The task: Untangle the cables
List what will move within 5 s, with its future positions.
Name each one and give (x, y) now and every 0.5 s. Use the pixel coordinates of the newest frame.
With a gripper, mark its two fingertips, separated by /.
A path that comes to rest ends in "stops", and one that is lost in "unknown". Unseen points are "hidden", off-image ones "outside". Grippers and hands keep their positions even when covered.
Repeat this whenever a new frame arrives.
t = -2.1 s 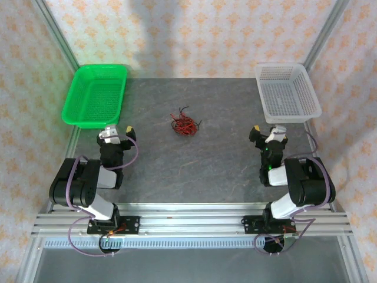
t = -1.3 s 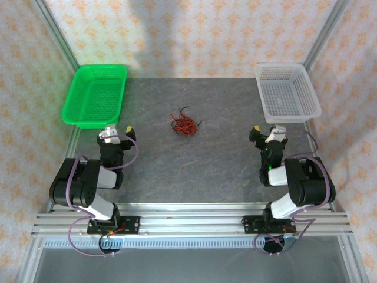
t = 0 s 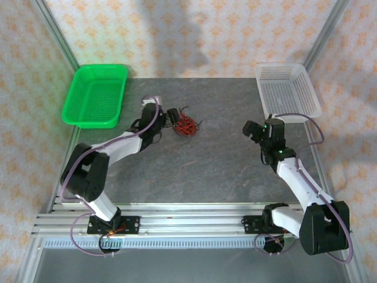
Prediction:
tangle of red and black cables: (186, 124) (187, 123) (189, 121) (192, 128) (198, 144) (200, 149) (200, 151) (203, 151) (206, 150) (208, 155) (210, 156)
red cable: (184, 124) (186, 123) (188, 121) (192, 127) (198, 142) (199, 147) (199, 148) (201, 149) (205, 149) (207, 155) (209, 156)
black cable: (186, 123) (187, 122) (189, 120) (193, 126) (199, 143) (201, 147) (201, 149) (204, 149) (206, 149) (208, 153) (211, 154)
robot's left gripper: (161, 115)/(174, 111) (175, 133)/(190, 126) (185, 126)/(190, 123) (188, 133)/(188, 132) (194, 151)/(195, 152) (195, 154)/(196, 154) (191, 154)/(198, 156) (181, 148)/(194, 151) (188, 146)/(198, 147) (185, 136)/(197, 136) (203, 140)/(218, 141)
robot's right gripper: (250, 125)/(267, 134) (250, 131)/(267, 139) (249, 132)/(267, 140) (239, 131)/(255, 138) (202, 141)/(216, 144) (199, 147)/(209, 148) (200, 148)/(200, 148) (207, 142)/(207, 142) (211, 144)/(211, 144) (204, 148)/(218, 147) (242, 130)/(256, 137)

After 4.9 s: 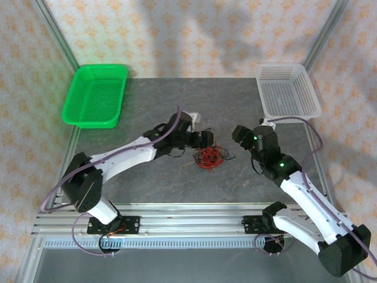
tangle of red and black cables: (210, 156) (210, 156) (210, 149) (210, 142) (209, 139) (208, 142) (206, 146) (205, 150) (193, 151) (186, 156) (188, 155)
red cable: (209, 156) (209, 156) (209, 149) (210, 142) (209, 139) (208, 140) (205, 144) (205, 147) (191, 146) (184, 151) (186, 149)
black cable: (211, 154) (211, 154) (211, 147) (211, 141) (210, 138) (209, 140) (207, 144) (205, 148) (193, 149) (184, 153) (188, 153)
robot's left gripper: (198, 138)/(212, 138) (206, 155)/(224, 157) (205, 154)/(214, 154) (203, 150)/(204, 150) (212, 136)/(212, 137) (212, 141)/(213, 141) (208, 143)/(210, 144) (190, 138)/(203, 142) (179, 140)/(192, 142) (149, 121)/(167, 119) (166, 141)/(181, 140)
robot's right gripper: (238, 129)/(252, 136) (243, 138)/(257, 145) (241, 142)/(255, 149) (235, 143)/(246, 149) (221, 142)/(231, 147) (215, 140)/(222, 143) (214, 140)/(214, 140) (211, 143)/(211, 143) (191, 141)/(191, 141) (175, 147)/(188, 145) (207, 136)/(221, 138)

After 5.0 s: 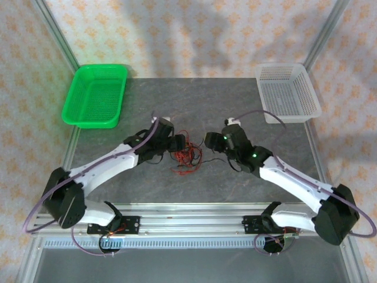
tangle of red and black cables: (188, 155) (188, 155) (188, 155) (188, 156) (190, 155) (203, 152) (203, 153) (203, 153) (203, 153) (203, 153) (204, 149)
red cable: (186, 149) (186, 149) (187, 148) (186, 149) (185, 148) (190, 144) (187, 145) (187, 145) (187, 145) (187, 145) (189, 134)
black cable: (188, 153) (188, 153) (188, 153) (188, 153) (190, 152) (202, 149) (203, 149) (203, 149) (203, 149) (203, 149) (204, 144)
robot's left gripper: (166, 142)/(182, 141) (175, 156)/(182, 156) (185, 158)/(186, 158) (181, 159)/(181, 159) (172, 153)/(174, 153) (159, 150)/(167, 147) (164, 135)/(176, 132) (176, 128)/(188, 128) (184, 131)/(193, 133) (192, 127)/(192, 127) (191, 111)/(191, 111)
robot's right gripper: (208, 136)/(222, 139) (202, 150)/(214, 153) (188, 150)/(202, 154) (192, 150)/(201, 153) (203, 152)/(203, 152) (219, 150)/(221, 150) (215, 142)/(227, 144) (207, 130)/(218, 133) (208, 133)/(219, 136) (210, 139)/(220, 143) (209, 136)/(217, 141)

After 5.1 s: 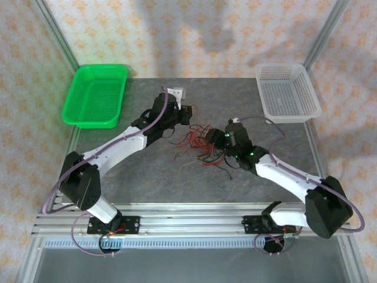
red cable: (190, 131) (189, 129) (188, 113) (186, 89) (150, 79) (113, 75) (108, 95) (108, 109) stops
robot's left gripper: (190, 109)/(190, 109) (190, 109)/(190, 109) (186, 94)/(186, 94) (172, 64)/(172, 64) (139, 53)/(139, 53) (96, 48)/(96, 48) (87, 75)/(87, 75) (92, 103)/(102, 96) (102, 97)/(117, 88) (127, 101)/(143, 94) (140, 131)/(155, 125)
robot's right gripper: (208, 134)/(216, 139) (196, 131)/(202, 137) (199, 135)/(203, 139) (203, 137)/(208, 142) (206, 132)/(215, 138) (212, 131)/(222, 136) (210, 138)/(220, 143) (206, 142)/(217, 146) (204, 146)/(215, 150) (201, 146)/(212, 149) (187, 134)/(196, 137)

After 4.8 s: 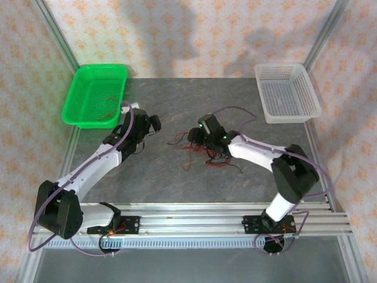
tangle of red and black cables: (206, 150) (206, 150) (205, 150) (201, 147) (199, 149) (197, 150) (188, 151) (188, 152) stops
black cable: (206, 144) (206, 144) (204, 144) (199, 136) (199, 130) (201, 124) (204, 112) (230, 97) (255, 97) (281, 96) (281, 95)
robot's left gripper: (139, 125)/(154, 119) (143, 133)/(157, 127) (150, 136)/(165, 131) (169, 139)/(184, 141) (183, 134)/(198, 137) (189, 131)/(201, 133) (175, 143)/(175, 143) (173, 145)/(174, 145) (167, 130)/(181, 130) (159, 128)/(177, 129) (158, 132)/(178, 133)
robot's right gripper: (191, 136)/(201, 139) (186, 135)/(193, 138) (189, 134)/(189, 134) (185, 115)/(185, 115) (187, 107)/(187, 107) (192, 103)/(192, 103) (204, 87)/(204, 87) (230, 67)/(230, 67) (270, 58)/(270, 58) (282, 66)/(282, 66) (274, 84)/(280, 89)

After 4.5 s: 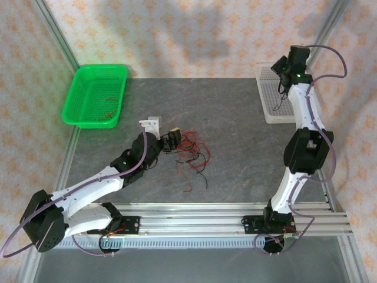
tangle of red and black cables: (190, 154) (190, 154) (189, 154) (189, 154) (189, 154) (189, 154) (184, 151) (177, 144) (191, 143) (211, 144) (215, 144)
robot's left gripper: (159, 128)/(177, 129) (158, 132)/(178, 133) (152, 126)/(175, 126) (150, 140)/(173, 142) (157, 153)/(178, 156) (156, 146)/(176, 145) (151, 138)/(171, 135) (140, 140)/(161, 136) (145, 131)/(166, 127) stops
robot's right gripper: (282, 66)/(282, 66) (275, 84)/(280, 89) (270, 88)/(284, 98) (260, 85)/(277, 95) (218, 115)/(235, 120) (192, 145)/(206, 148) (179, 150)/(191, 152) (178, 142)/(190, 143) (202, 146)/(212, 147) (231, 145)/(241, 149) (227, 141)/(239, 146)

